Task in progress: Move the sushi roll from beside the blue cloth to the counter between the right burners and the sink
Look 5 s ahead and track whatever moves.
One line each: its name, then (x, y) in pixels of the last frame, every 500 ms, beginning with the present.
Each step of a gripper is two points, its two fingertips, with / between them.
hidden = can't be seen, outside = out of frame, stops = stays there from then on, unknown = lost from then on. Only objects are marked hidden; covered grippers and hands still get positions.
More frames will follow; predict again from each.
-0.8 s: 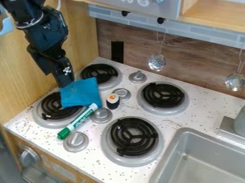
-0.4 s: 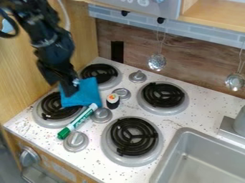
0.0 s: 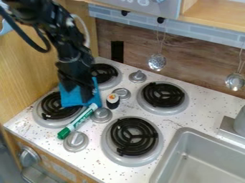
toy sushi roll: (113, 101) (113, 101) (112, 101) (112, 101) (114, 98) (116, 95) (129, 97) (154, 107) (166, 115) (171, 118) (171, 120)
black robot gripper: (85, 102)/(69, 91) (94, 103)/(80, 92) (104, 104)/(90, 94) (113, 105)/(101, 95) (117, 102)/(106, 93) (119, 98)/(109, 90) (131, 100)/(123, 92) (157, 111)/(149, 102) (169, 118)/(160, 109) (174, 121)/(165, 112) (168, 115)/(153, 104)

